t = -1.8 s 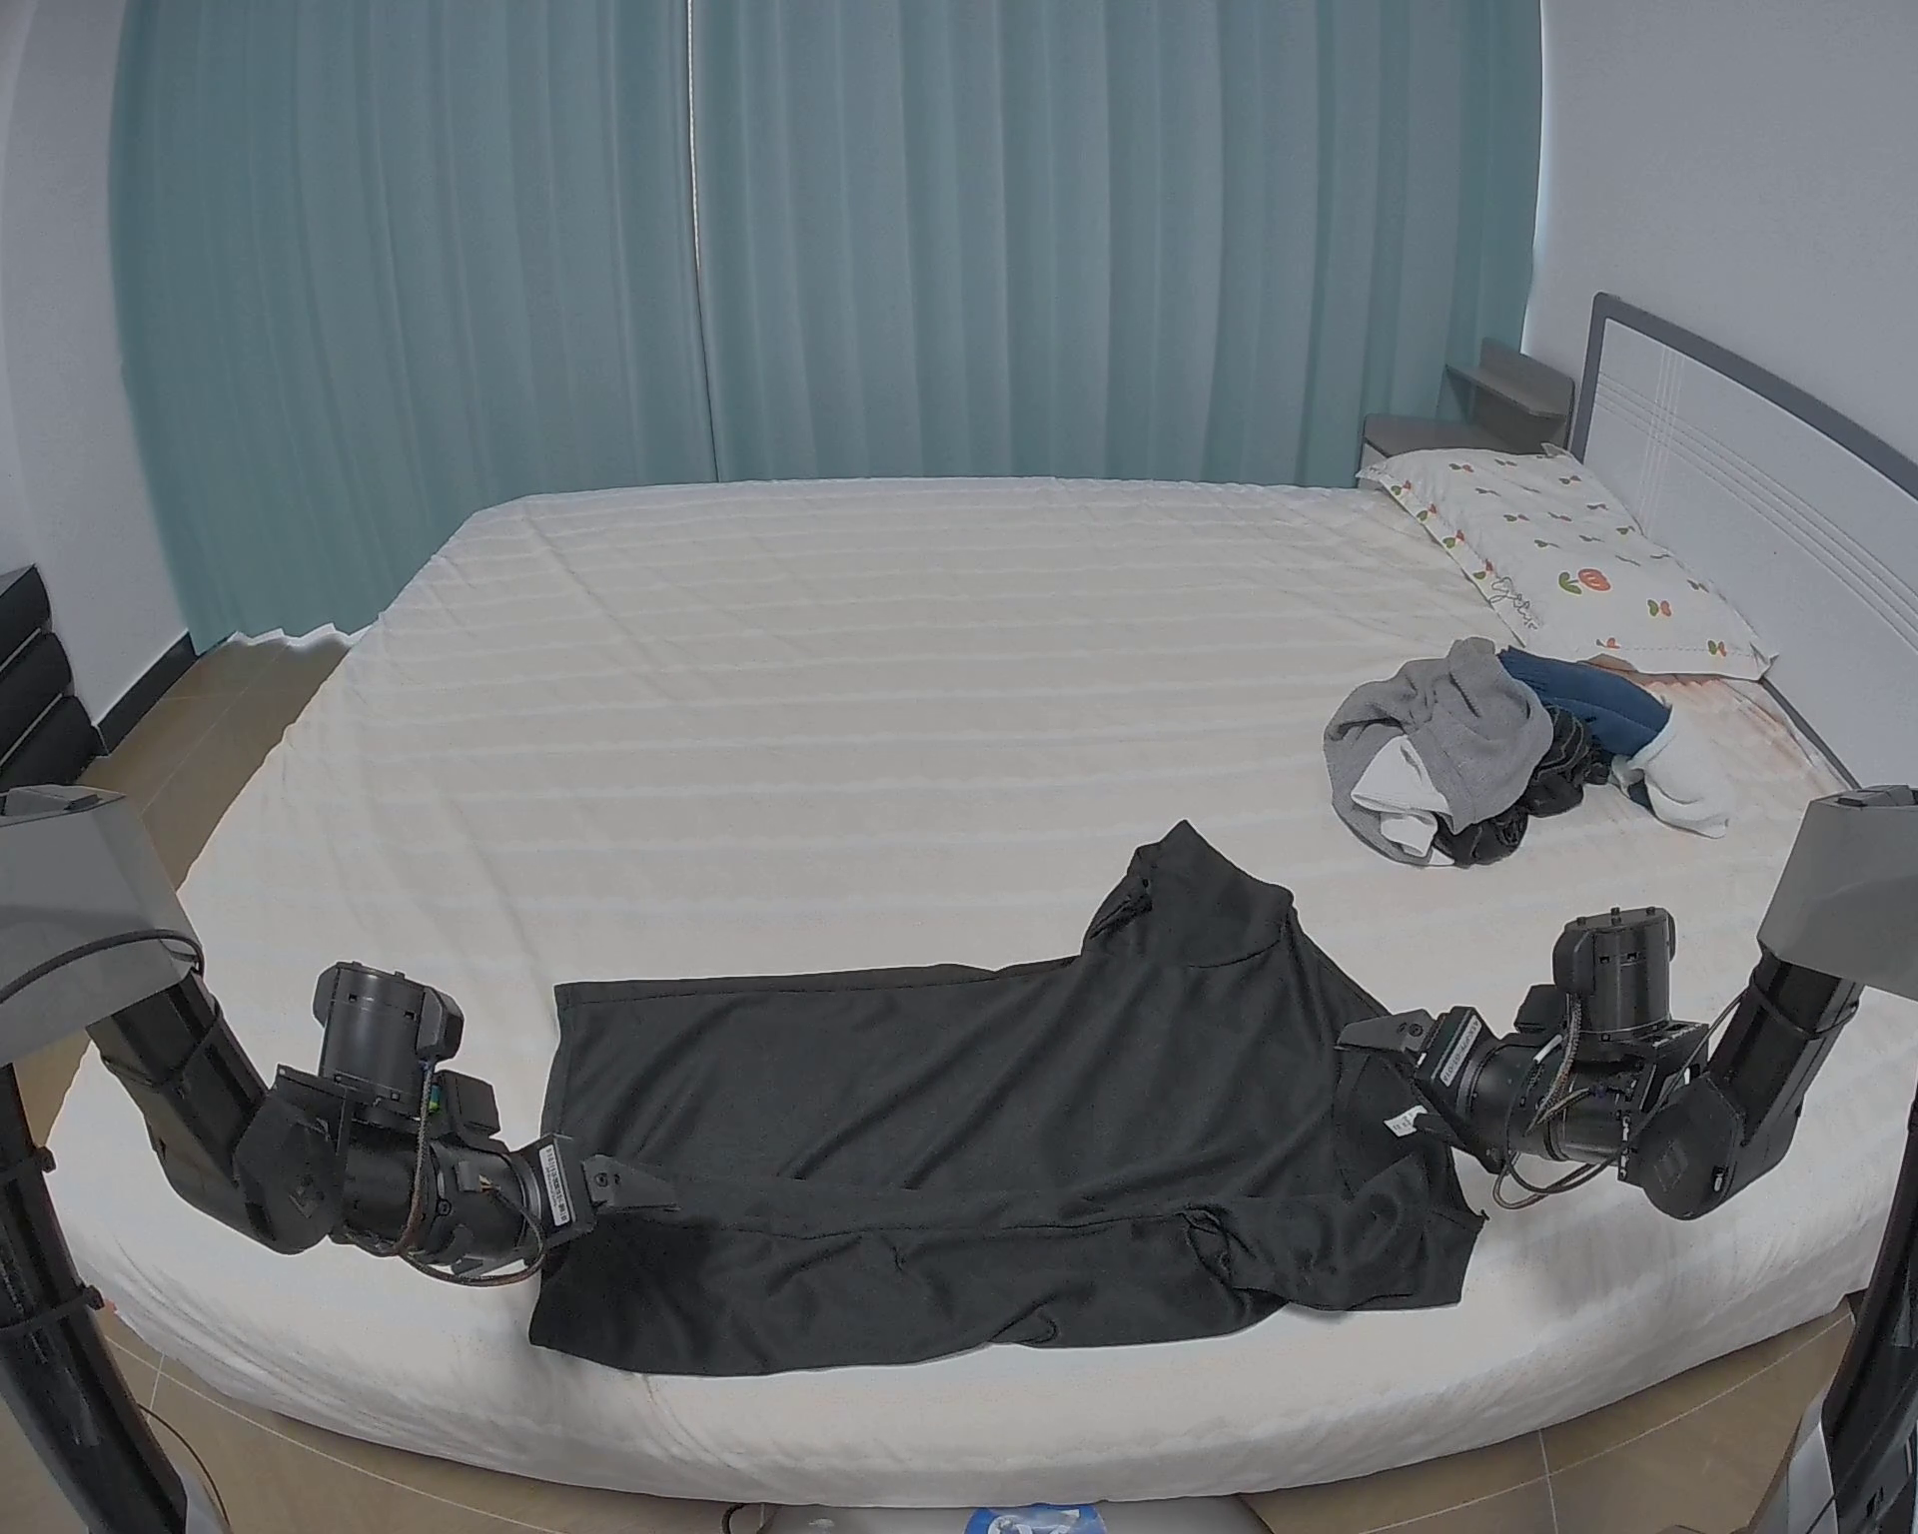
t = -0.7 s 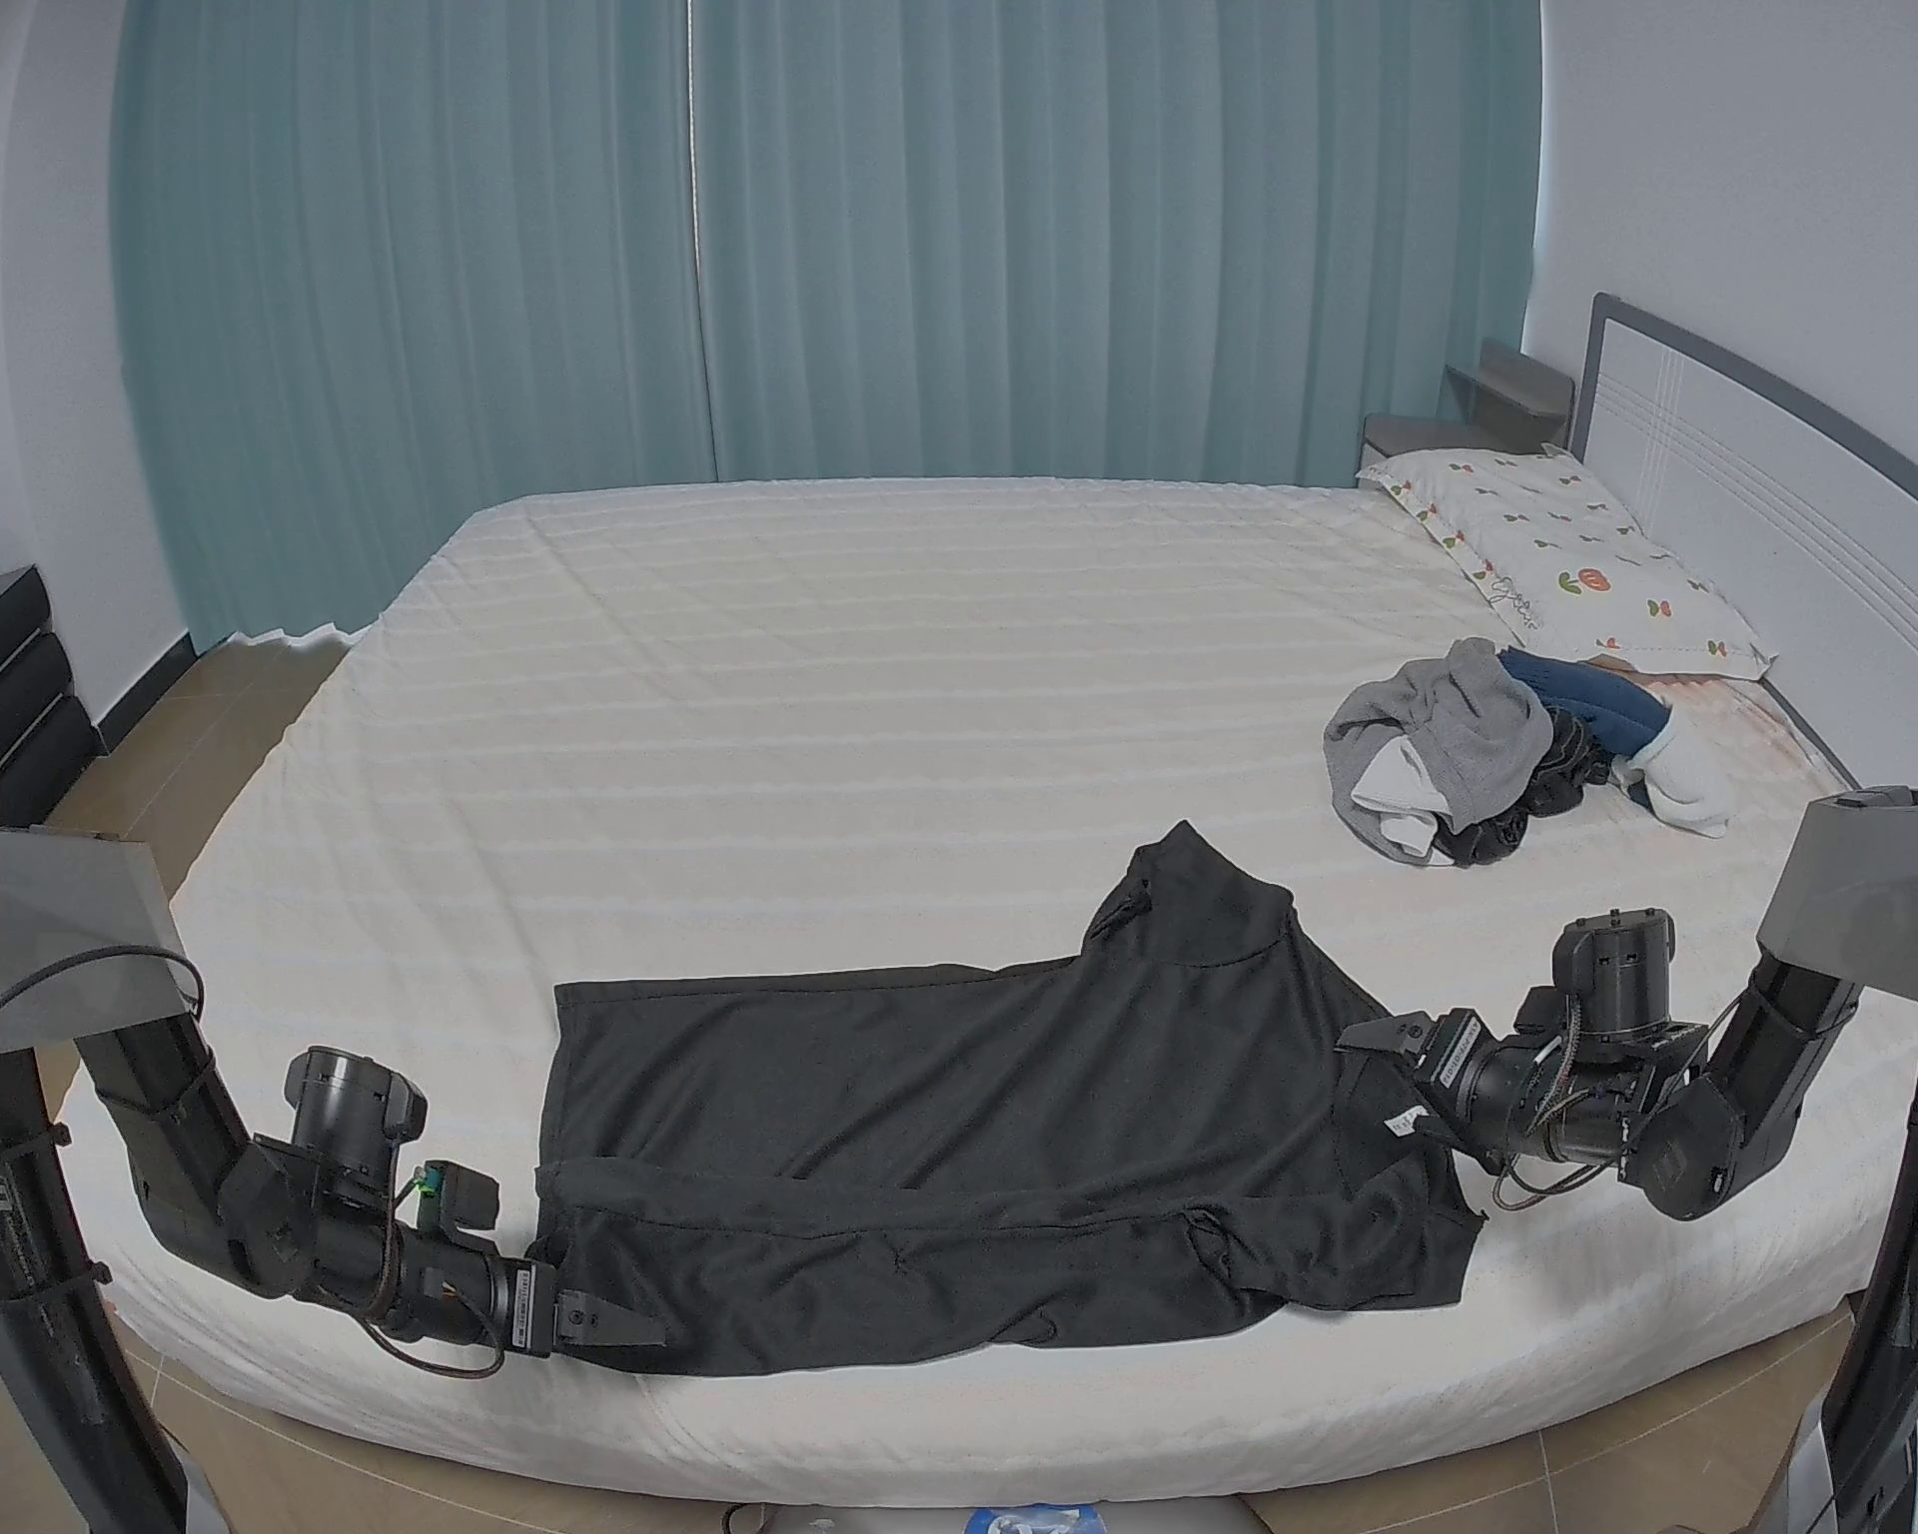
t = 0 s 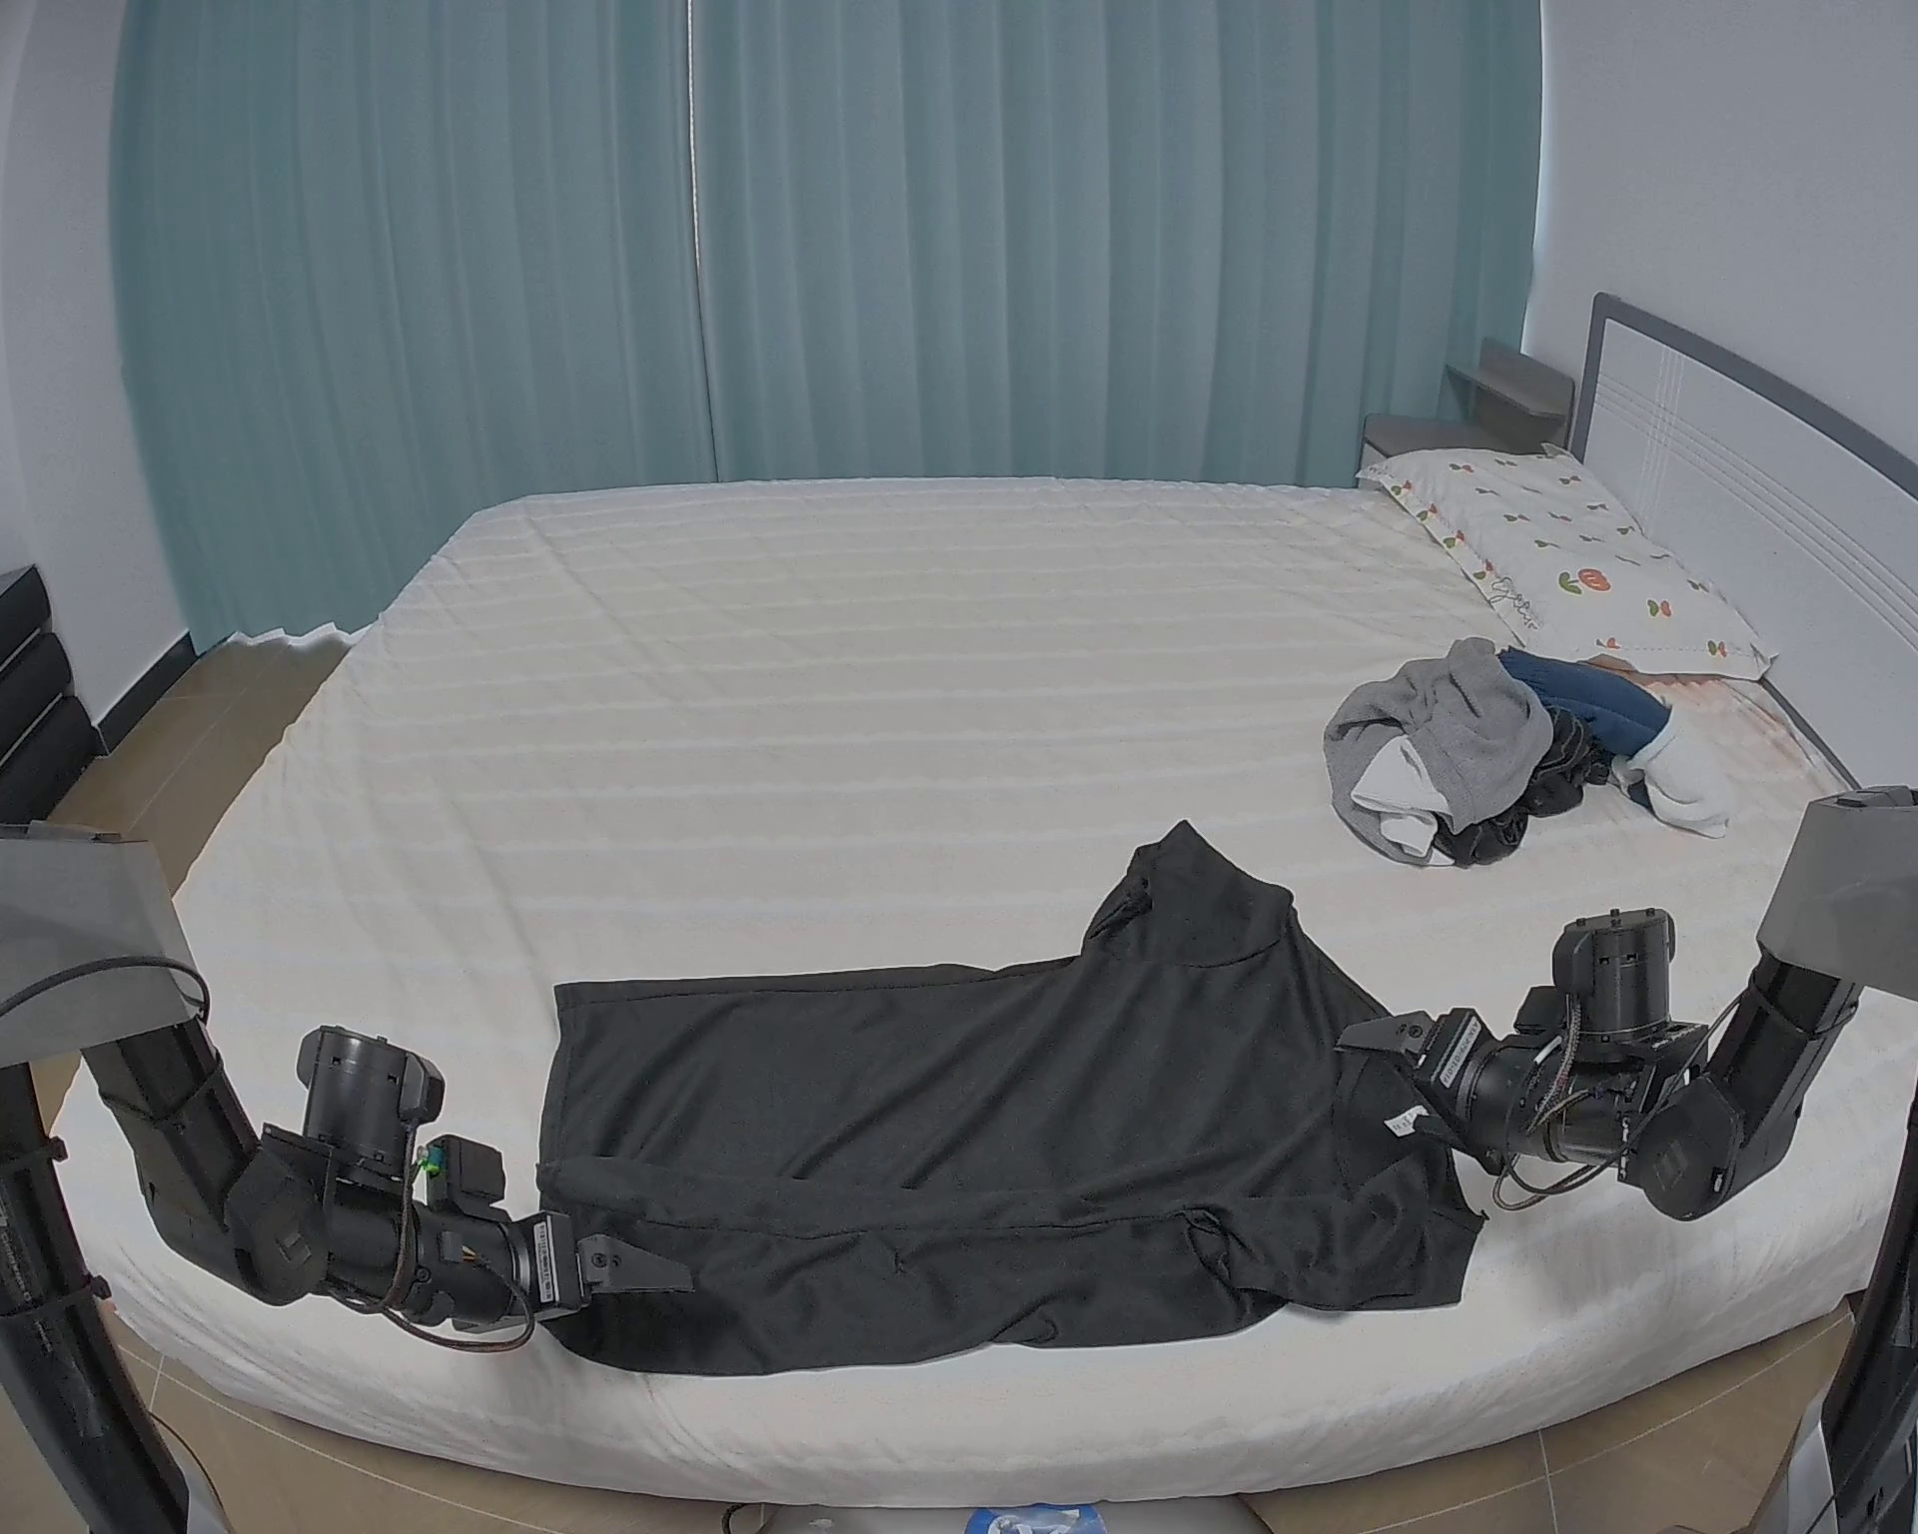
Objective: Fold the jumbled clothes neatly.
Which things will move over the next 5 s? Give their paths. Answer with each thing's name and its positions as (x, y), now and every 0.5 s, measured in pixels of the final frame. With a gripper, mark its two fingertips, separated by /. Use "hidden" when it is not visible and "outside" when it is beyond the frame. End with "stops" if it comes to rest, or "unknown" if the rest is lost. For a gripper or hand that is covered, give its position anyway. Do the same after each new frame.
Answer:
robot's left gripper: (587, 1304)/(688, 1279) (613, 1259)/(708, 1203) (587, 1219)/(680, 1159) (585, 1199)/(666, 1129) (601, 1196)/(679, 1125) (604, 1208)/(694, 1140) (597, 1146)/(602, 1142) (593, 1133)/(598, 1129) (551, 1221)/(556, 1218) (505, 1293)/(511, 1291) (513, 1315)/(519, 1313)
robot's right gripper: (1350, 1026)/(1420, 1108) (1349, 1029)/(1420, 1111) (1350, 1029)/(1420, 1110) (1350, 1028)/(1420, 1109) (1350, 1028)/(1420, 1109) (1347, 1030)/(1418, 1111) (1346, 1033)/(1417, 1113) (1346, 1033)/(1417, 1113) (1346, 1034)/(1417, 1114) (1353, 1047)/(1427, 1124) (1371, 1087)/(1457, 1151)

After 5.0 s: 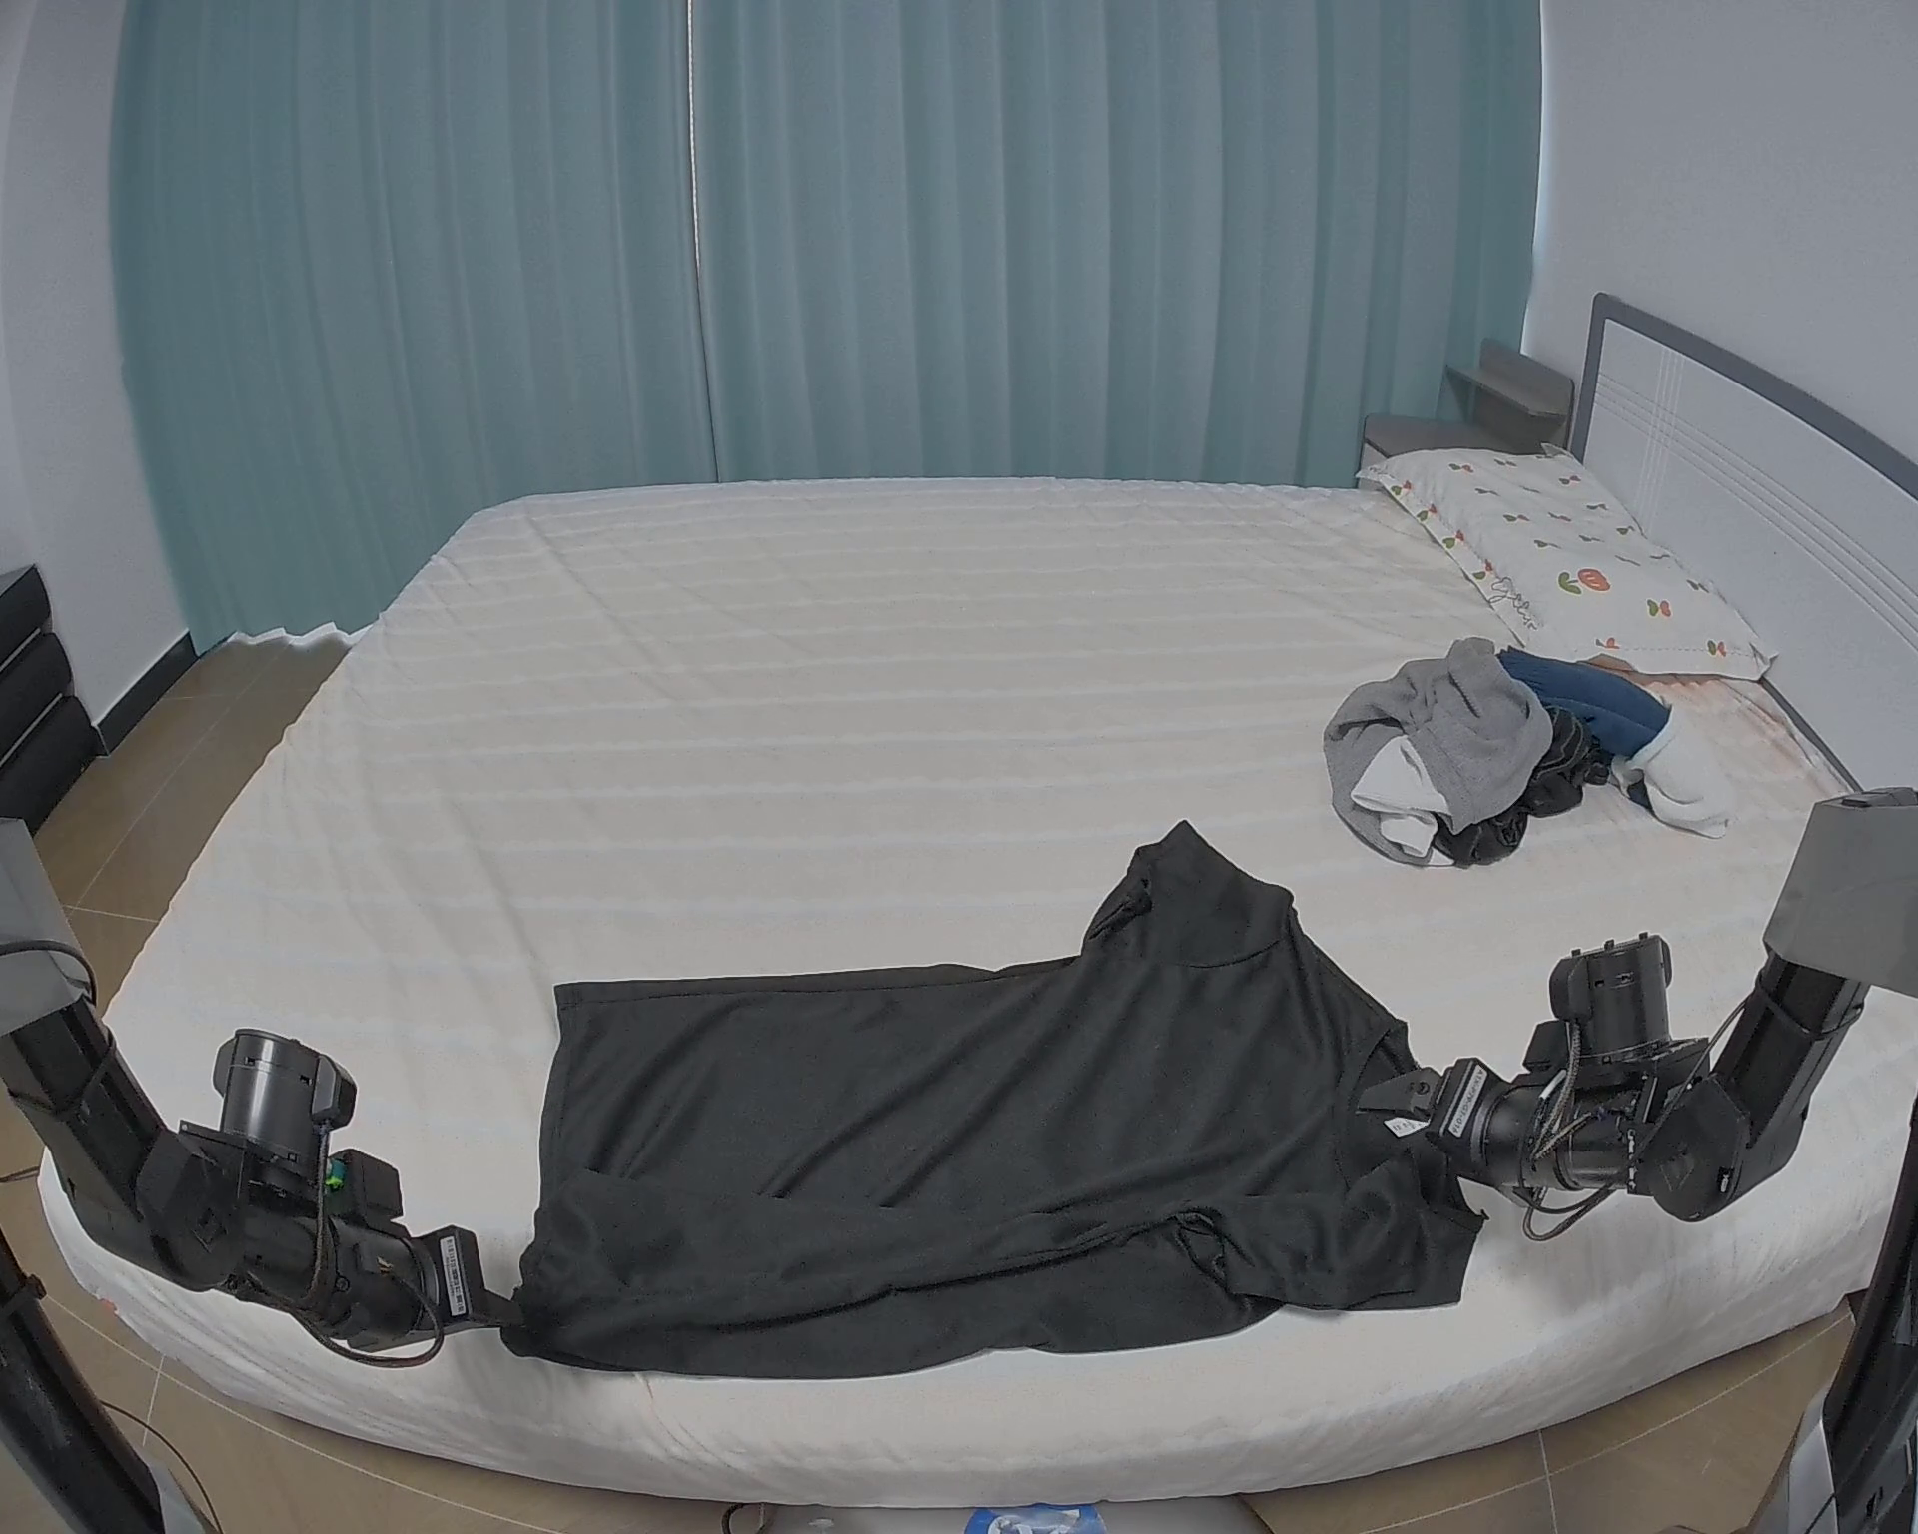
robot's left gripper: (513, 1315)/(519, 1313) (511, 1302)/(516, 1299) (503, 1208)/(508, 1204) (477, 1140)/(481, 1135) (476, 1186)/(481, 1182) (471, 1214)/(476, 1210) (504, 1159)/(509, 1154) (536, 1148)/(554, 1128) (509, 1200)/(588, 1107) (517, 1196)/(594, 1098) (511, 1174)/(578, 1066)
robot's right gripper: (1371, 1087)/(1457, 1151) (1346, 1101)/(1400, 1136) (1415, 1064)/(1418, 1068) (1483, 992)/(1487, 997) (1508, 1032)/(1512, 1037) (1507, 1149)/(1512, 1152) (1459, 1066)/(1464, 1069) (1409, 1049)/(1440, 1072) (1399, 981)/(1444, 1075) stops

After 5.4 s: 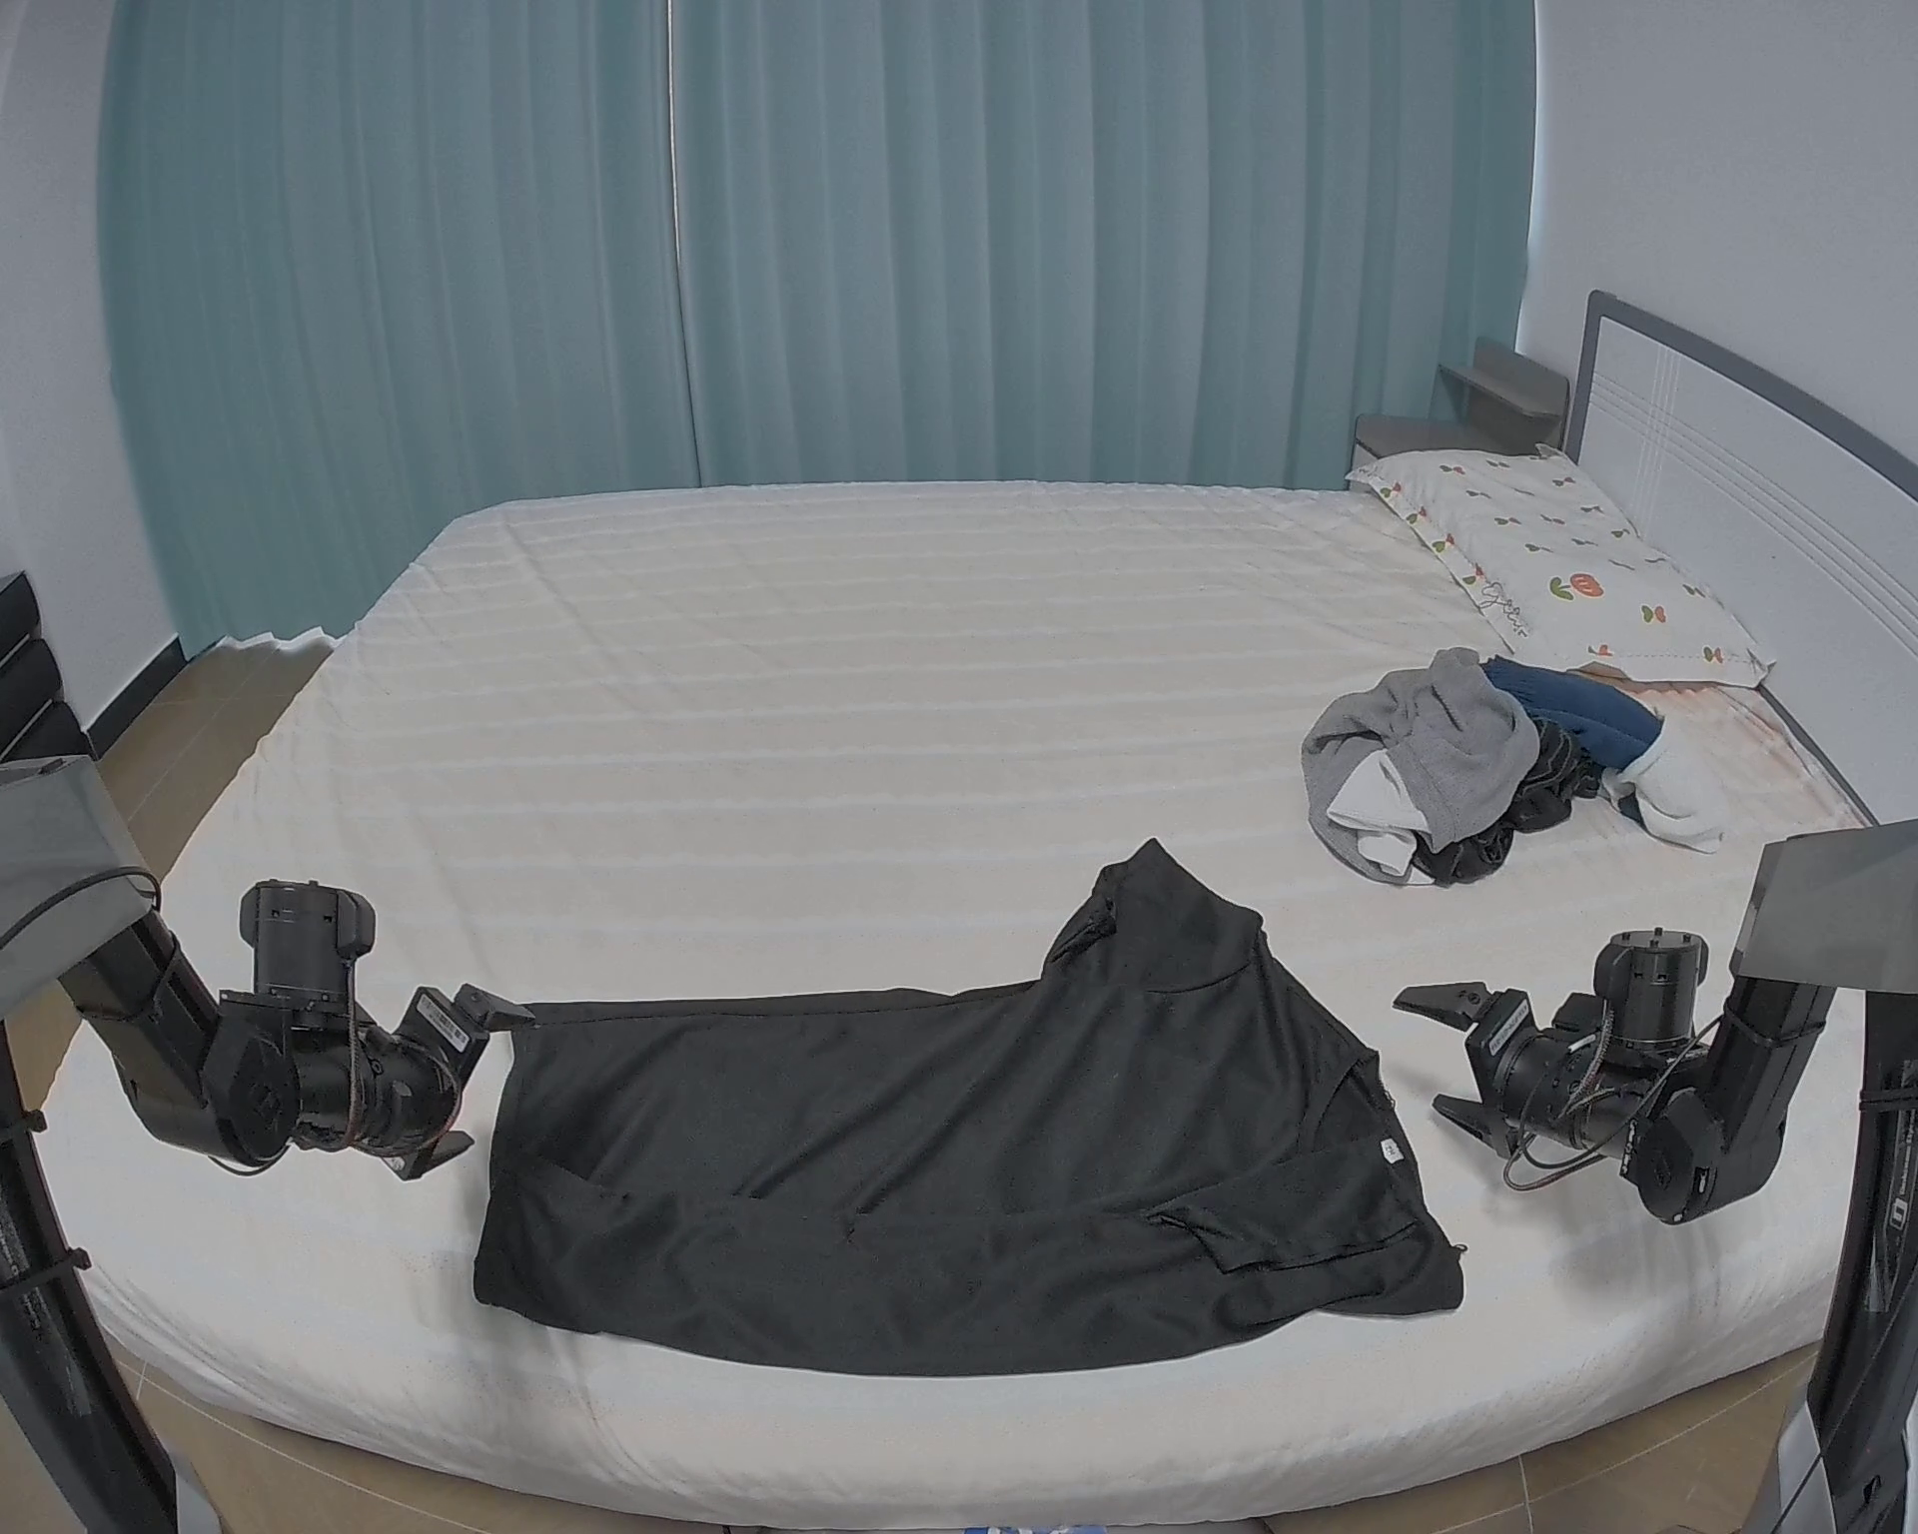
robot's left gripper: (470, 1134)/(530, 1021) (470, 1034)/(529, 926) (515, 1011)/(590, 931) (514, 1046)/(592, 972) (515, 1050)/(589, 987) (546, 1005)/(550, 1000) stops
robot's right gripper: (1405, 988)/(1441, 1087) (1400, 996)/(1438, 1093) (1397, 1001)/(1437, 1096) (1397, 1001)/(1437, 1096) (1397, 1002)/(1436, 1096) (1358, 959)/(1410, 1048) (1271, 903)/(1354, 956) (1306, 988)/(1317, 996) (1345, 1000)/(1349, 1003) (1358, 1030)/(1375, 1039) (1284, 908)/(1360, 964)

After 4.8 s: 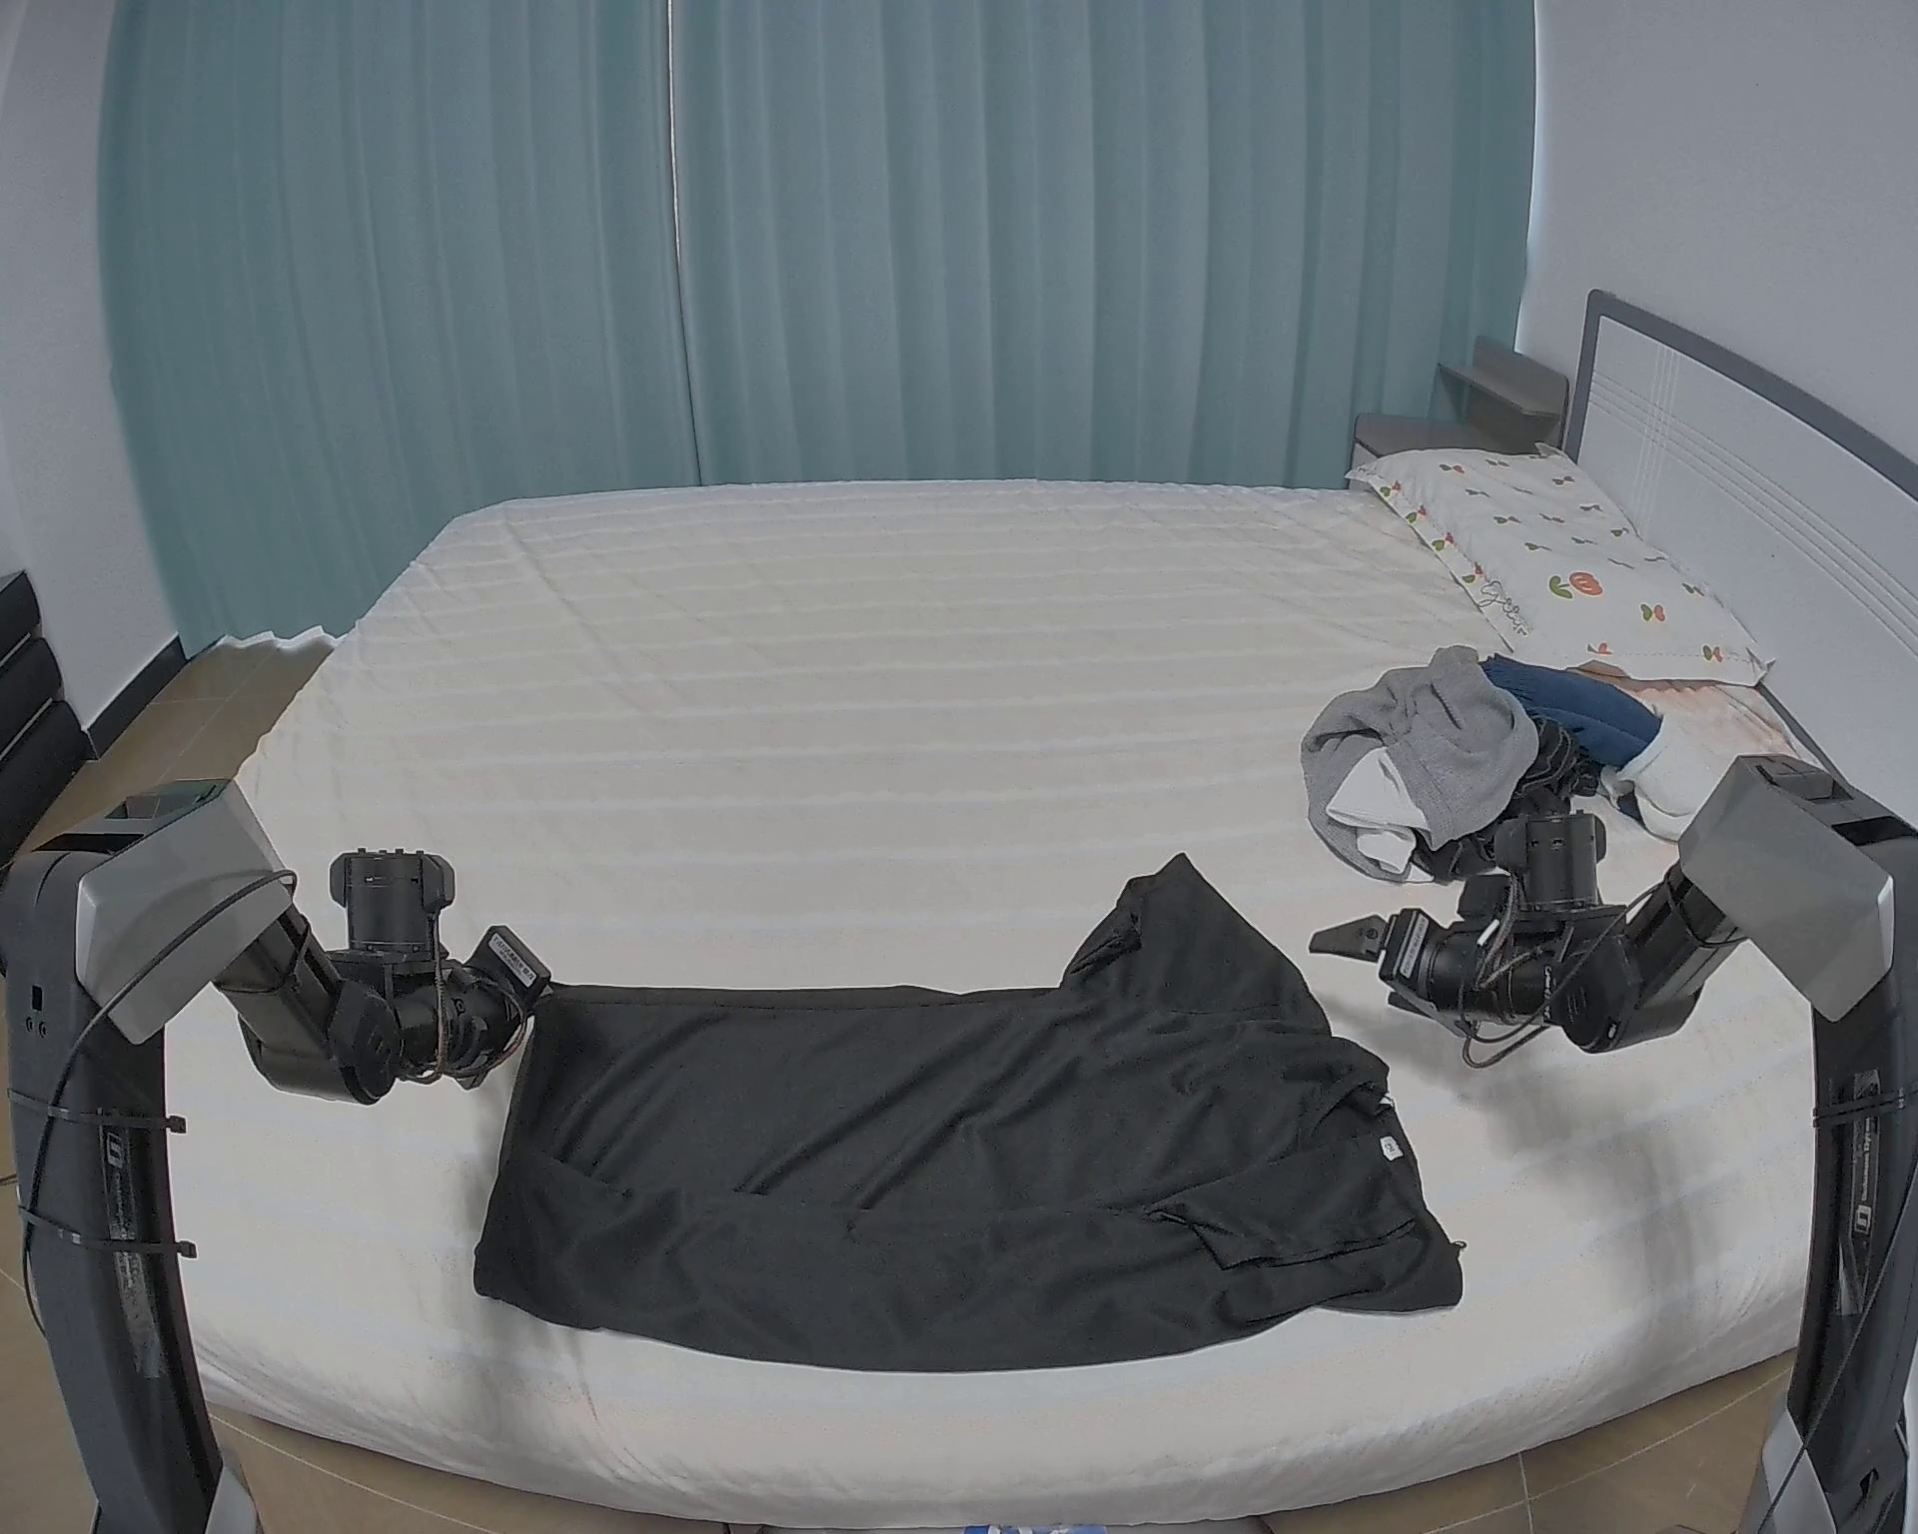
black T-shirt: (992, 1156) (992, 1156) (990, 1150) (990, 1121) (992, 1096) (989, 1097) (983, 1091) (983, 1106) (989, 1139) (1007, 1166) (1013, 1168)
robot's left gripper: (542, 996)/(546, 991) (542, 996)/(546, 991) (542, 991)/(546, 986) (534, 947)/(537, 941) (525, 949)/(529, 944) (523, 953)/(526, 947) (524, 917)/(528, 911) (526, 942)/(530, 936) (516, 997)/(521, 993) (523, 1101)/(528, 1098) (519, 1127)/(533, 1120)
robot's right gripper: (1316, 934)/(1392, 988) (1229, 916)/(1311, 969) (1266, 938)/(1270, 941) (1295, 807)/(1300, 810) (1301, 811)/(1305, 813) (1314, 837)/(1319, 840) (1326, 820)/(1330, 823) (1337, 860)/(1341, 863) (1351, 950)/(1356, 952) (1368, 1048)/(1373, 1049) (1358, 1075)/(1382, 1079)

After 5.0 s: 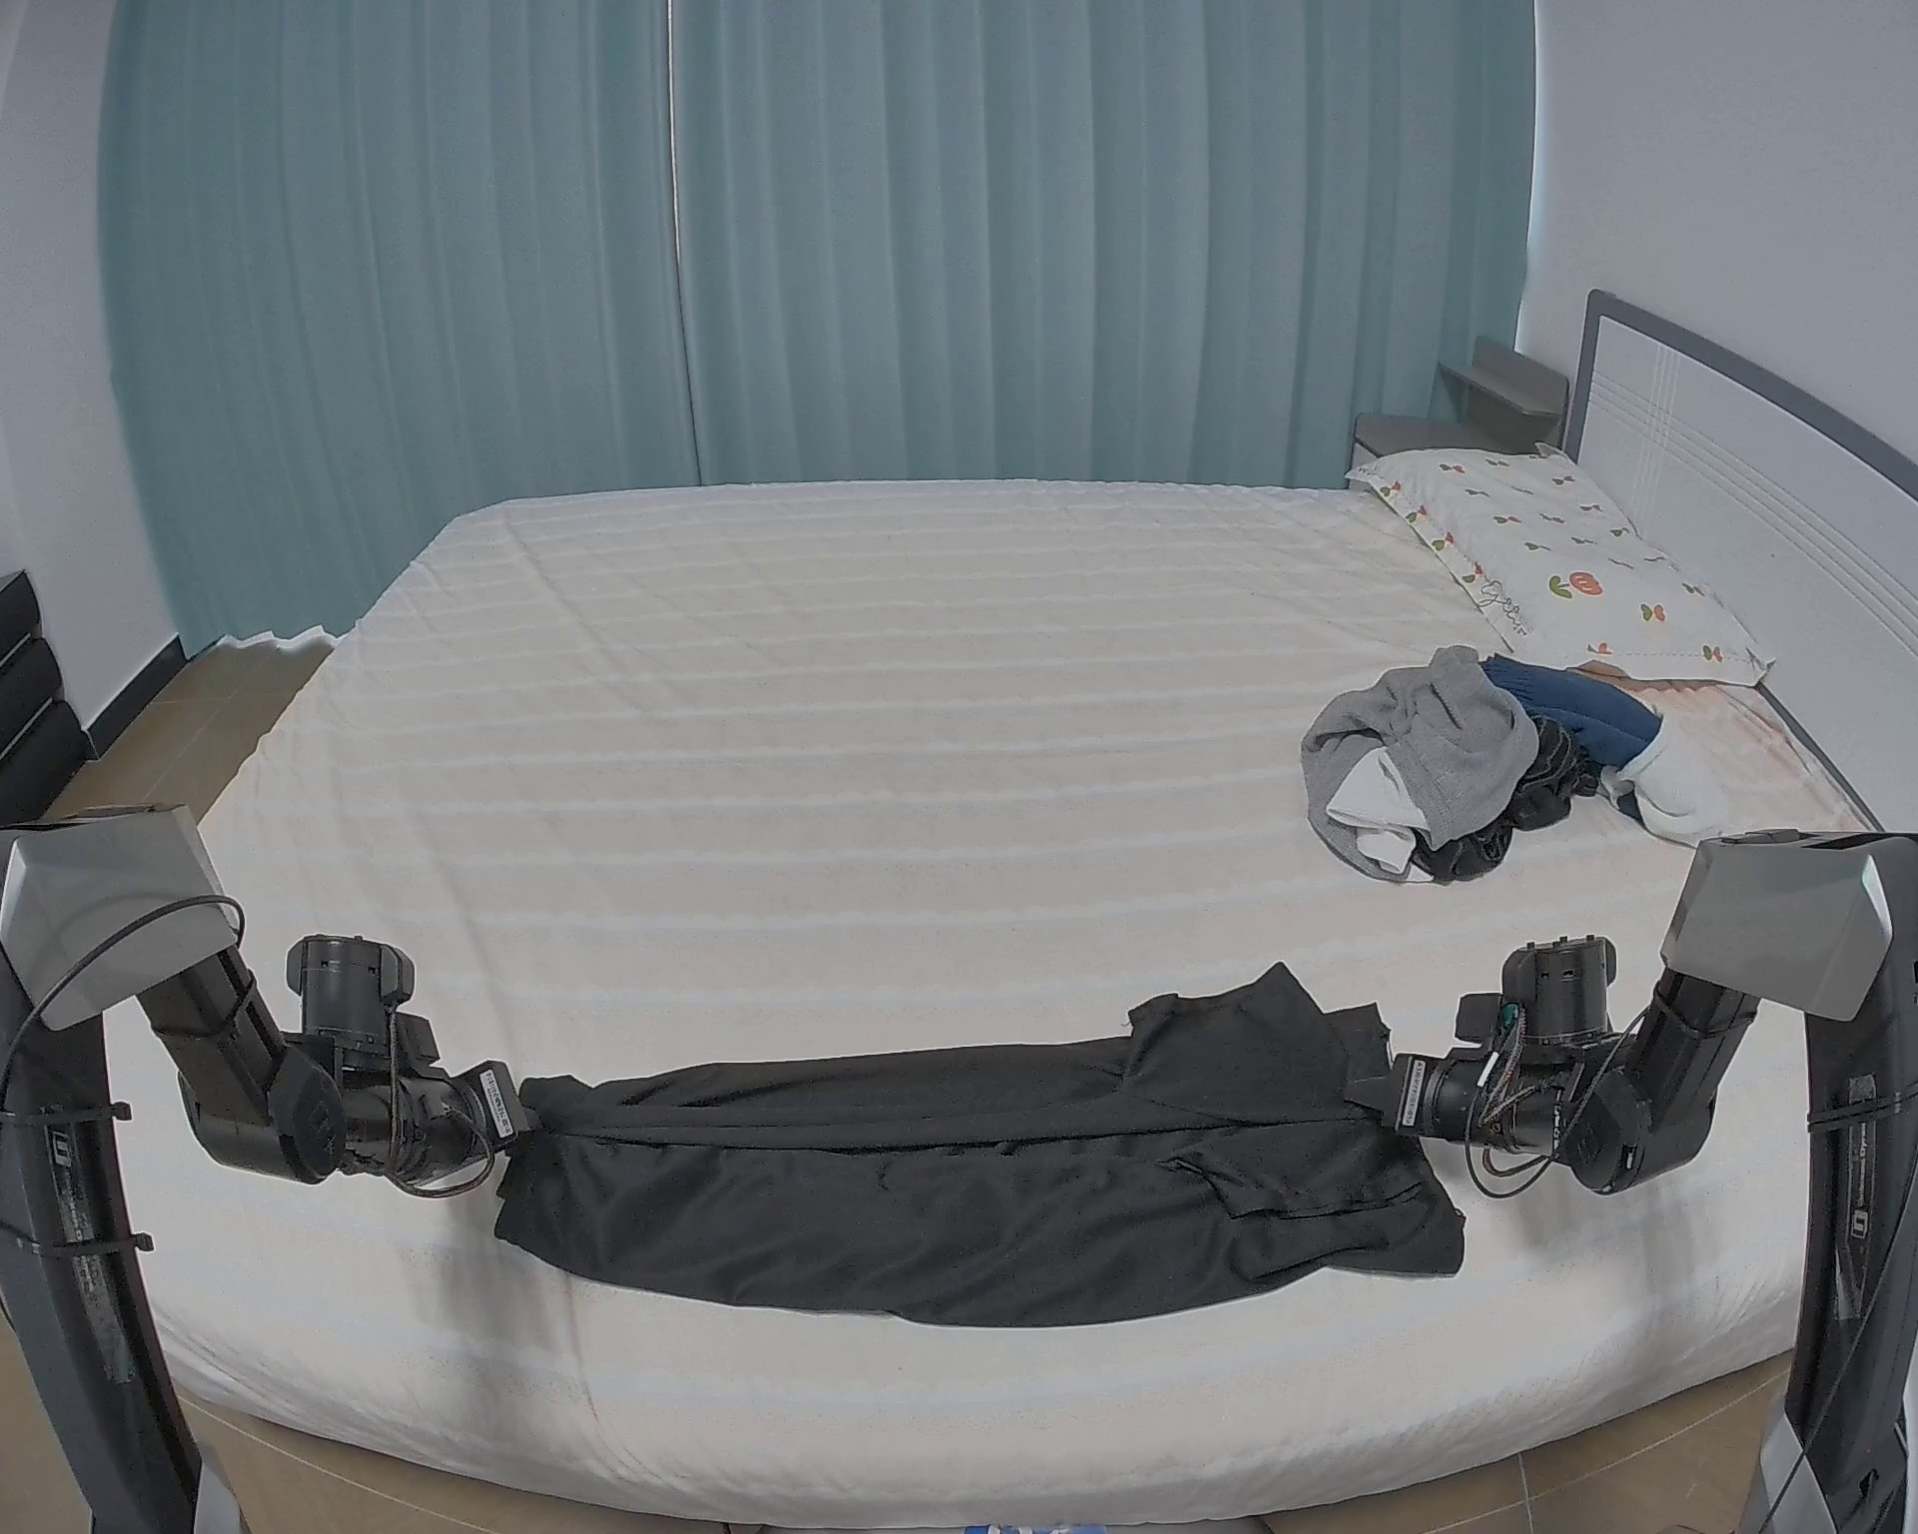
black T-shirt: (1013, 1168) (1013, 1168) (1012, 1159) (1011, 1136) (1008, 1100) (1007, 1082) (1006, 1082) (1003, 1083) (996, 1095) (993, 1129) (999, 1147)
robot's left gripper: (519, 1127)/(533, 1120) (472, 1121)/(566, 1066) (506, 1095)/(592, 1018) (519, 1150)/(591, 1046) (510, 1183)/(589, 1083) (545, 1170)/(632, 1080) (582, 1132)/(587, 1126) (577, 1137)/(581, 1131) (544, 1153)/(549, 1148) (528, 1203)/(534, 1199) (475, 1248)/(584, 1184)
robot's right gripper: (1358, 1075)/(1382, 1079) (1345, 991)/(1424, 1038) (1357, 961)/(1420, 1040) (1341, 1014)/(1401, 1117) (1328, 1057)/(1384, 1161) (1314, 1084)/(1381, 1179) (1282, 1087)/(1358, 1175) (1306, 1112)/(1313, 1121) (1336, 1144)/(1341, 1150) (1345, 1203)/(1351, 1207) (1315, 1205)/(1385, 1244)

